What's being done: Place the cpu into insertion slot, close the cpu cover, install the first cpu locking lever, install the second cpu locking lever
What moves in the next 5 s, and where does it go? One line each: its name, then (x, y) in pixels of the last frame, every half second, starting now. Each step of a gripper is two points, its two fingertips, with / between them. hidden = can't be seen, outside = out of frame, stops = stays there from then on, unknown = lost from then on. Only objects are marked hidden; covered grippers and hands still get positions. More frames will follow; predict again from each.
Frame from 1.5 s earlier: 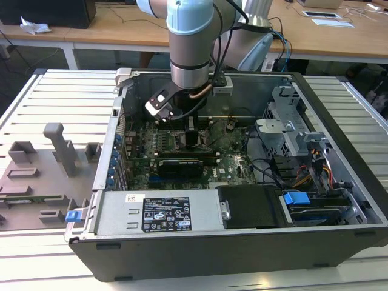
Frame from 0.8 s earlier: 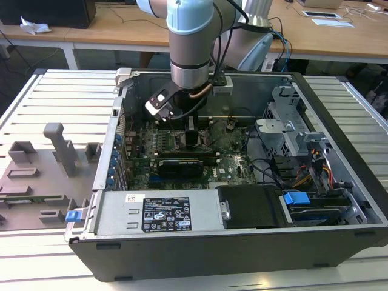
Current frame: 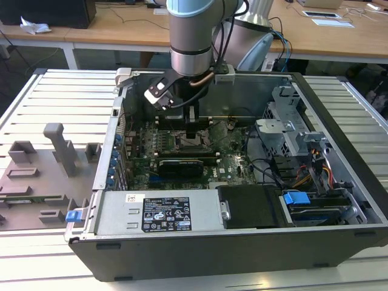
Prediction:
gripper: (191, 143)/(190, 129) (191, 131)/(191, 130) (192, 123)/(192, 123) (193, 116)/(193, 116) (193, 115)/(193, 115) (193, 115)/(193, 115) (193, 115)/(193, 115) (197, 115)/(197, 115) (203, 115)/(203, 115) (210, 115)/(209, 115) (214, 115)/(214, 115)

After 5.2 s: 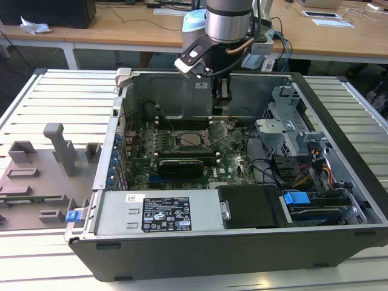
gripper: (216, 115)/(216, 115) (219, 115)/(219, 115) (222, 115)/(222, 115) (223, 115)/(223, 115) (223, 116)/(223, 115) (223, 117)/(223, 117) (224, 120)/(224, 120) (228, 121)/(228, 121) (229, 122)/(229, 121) (231, 122)/(231, 122) (234, 123)/(234, 123)

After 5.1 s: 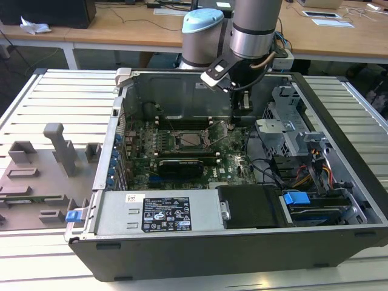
gripper: (234, 123)/(234, 123) (235, 124)/(235, 124) (235, 126)/(235, 125) (234, 127)/(234, 127) (234, 128)/(234, 128) (233, 129)/(233, 128) (231, 129)/(231, 128) (231, 129)/(231, 128) (231, 129)/(231, 128) stops

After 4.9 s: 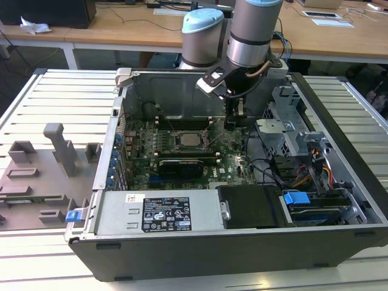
metal CPU socket cover: (213, 132) (212, 132) (211, 131) (209, 130) (208, 130) (207, 130) (207, 130) (206, 130) (204, 129) (196, 135) (192, 139)
gripper: (228, 129)/(228, 128) (225, 128)/(225, 128) (225, 127)/(225, 127) (223, 127)/(223, 127) (220, 127)/(220, 127) (218, 127)/(218, 127) (218, 127)/(218, 127) (215, 127)/(215, 127) (211, 127)/(211, 127) (209, 127)/(209, 127) (206, 127)/(206, 127)

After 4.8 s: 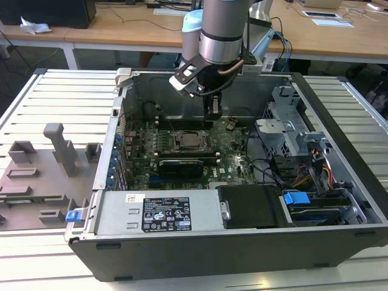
gripper: (207, 127)/(207, 127) (202, 129)/(202, 128) (190, 132)/(190, 132) (178, 137)/(178, 137) (178, 140)/(178, 140) (178, 141)/(178, 141) (181, 140)/(181, 140) (189, 138)/(189, 138) (191, 135)/(191, 135) (191, 131)/(191, 131) (191, 127)/(191, 127)

